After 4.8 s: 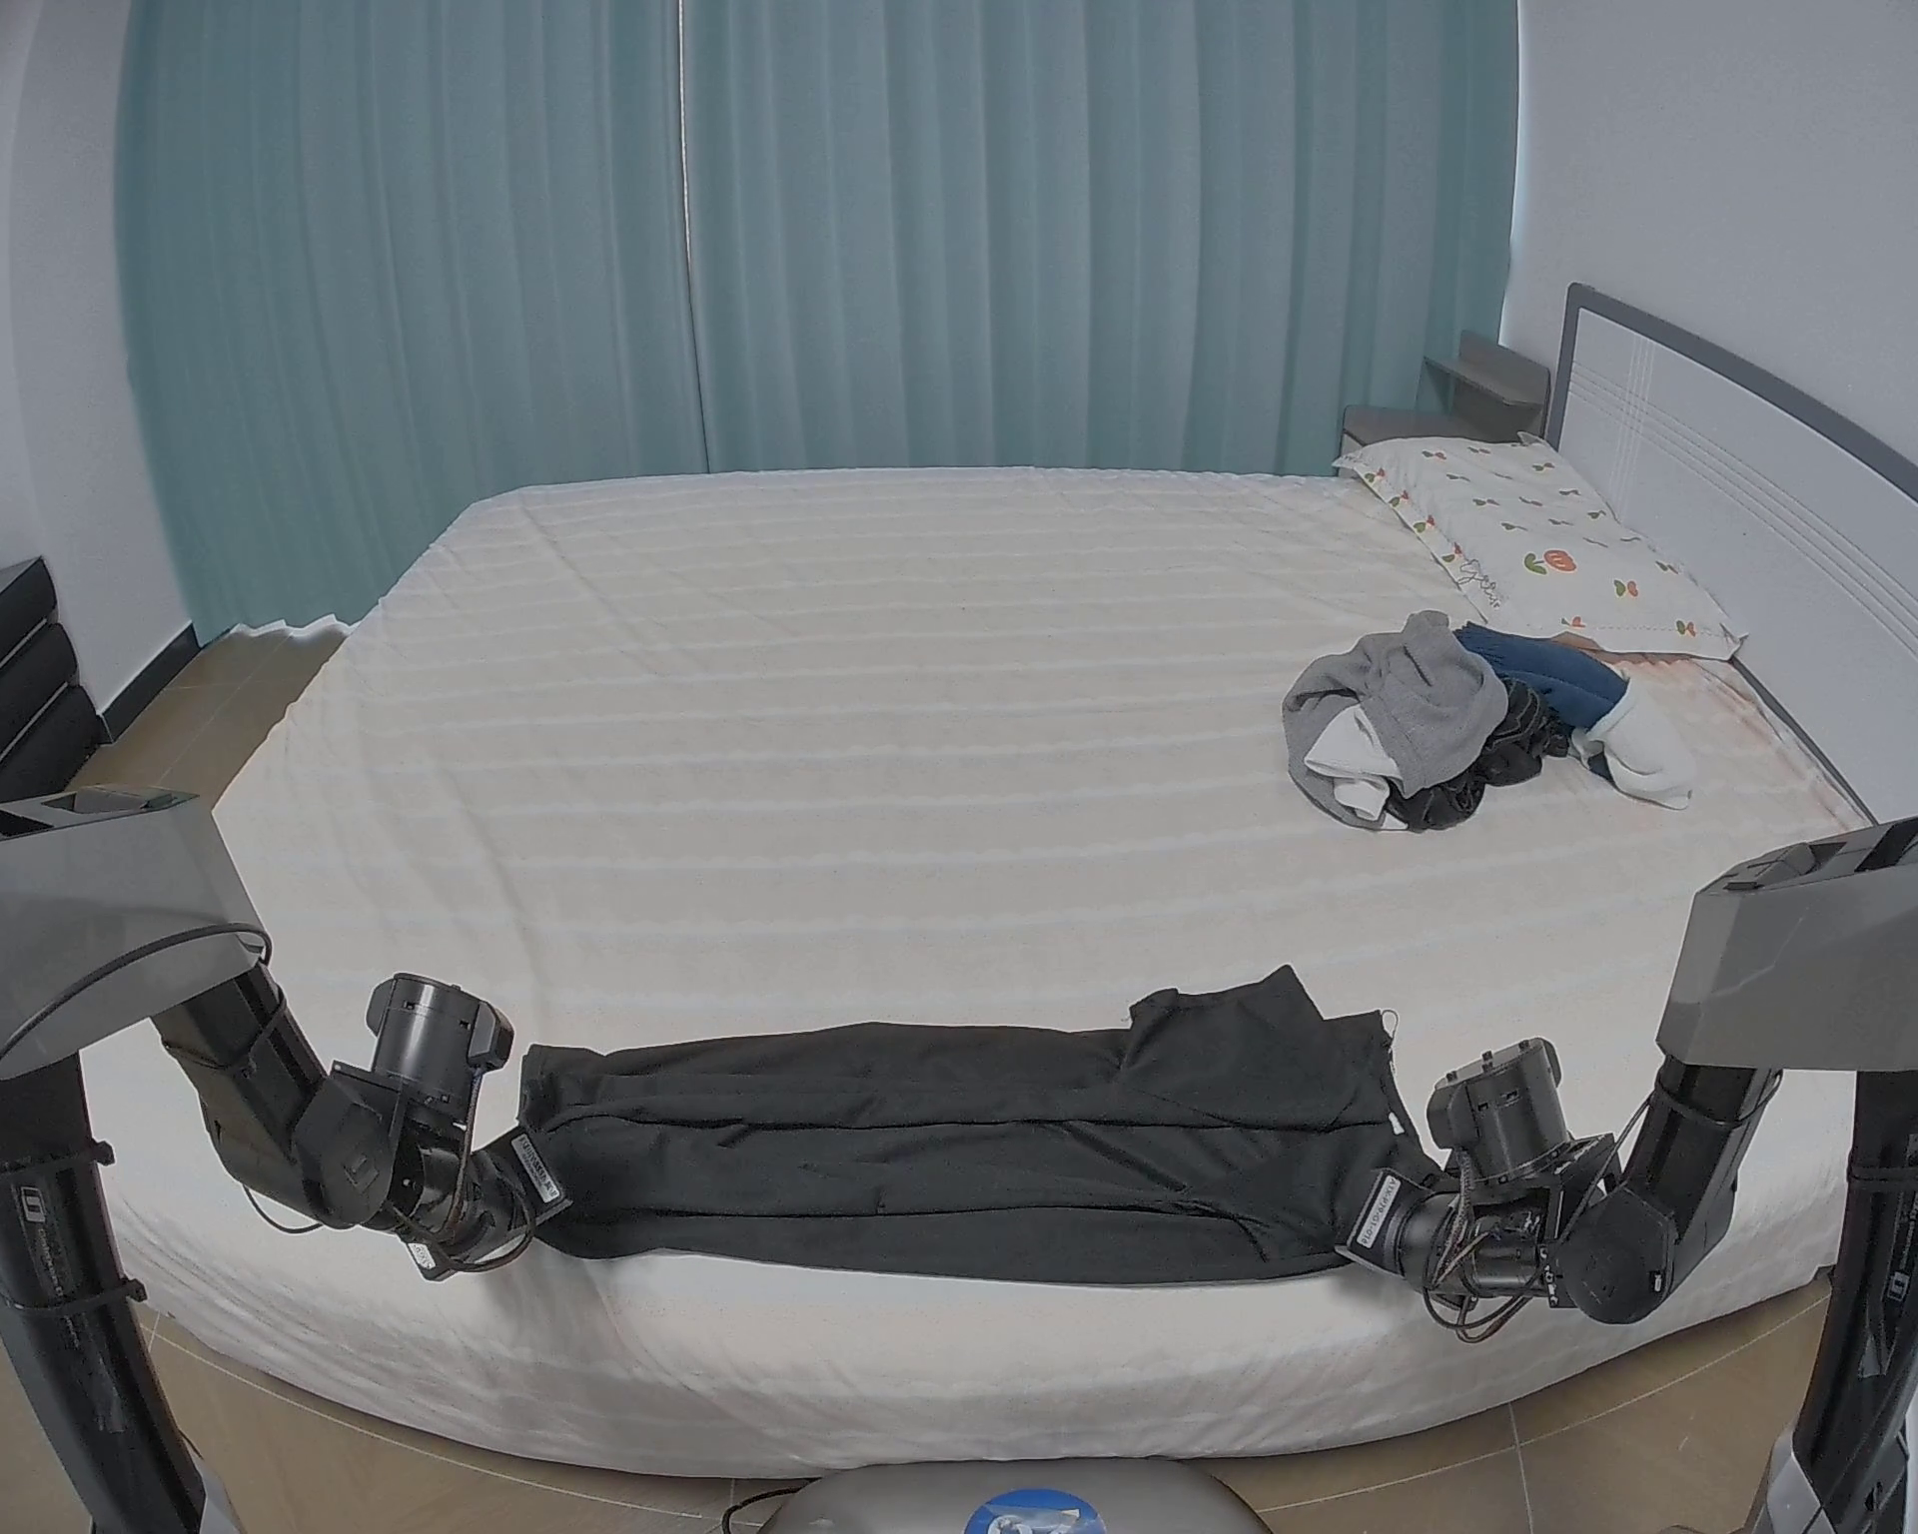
robot's left gripper: (506, 1230)/(555, 1201) (450, 1209)/(557, 1135) (474, 1096)/(559, 998) (532, 1090)/(550, 1072) (522, 1024)/(527, 1018) (514, 1009)/(518, 1002) (516, 1009)/(520, 1002) (513, 961)/(516, 955) (511, 975)/(515, 968) (512, 1104)/(517, 1100) (511, 1123)/(516, 1118)
robot's right gripper: (1346, 1224)/(1355, 1229) (1321, 1143)/(1423, 1207) (1379, 1057)/(1466, 1138) (1363, 1079)/(1451, 1157) (1321, 1023)/(1398, 1118) (1275, 1028)/(1356, 1122) (1271, 1027)/(1332, 1100) (1320, 986)/(1324, 991) (1343, 985)/(1346, 990) (1341, 1094)/(1346, 1098) (1352, 1100)/(1357, 1104)

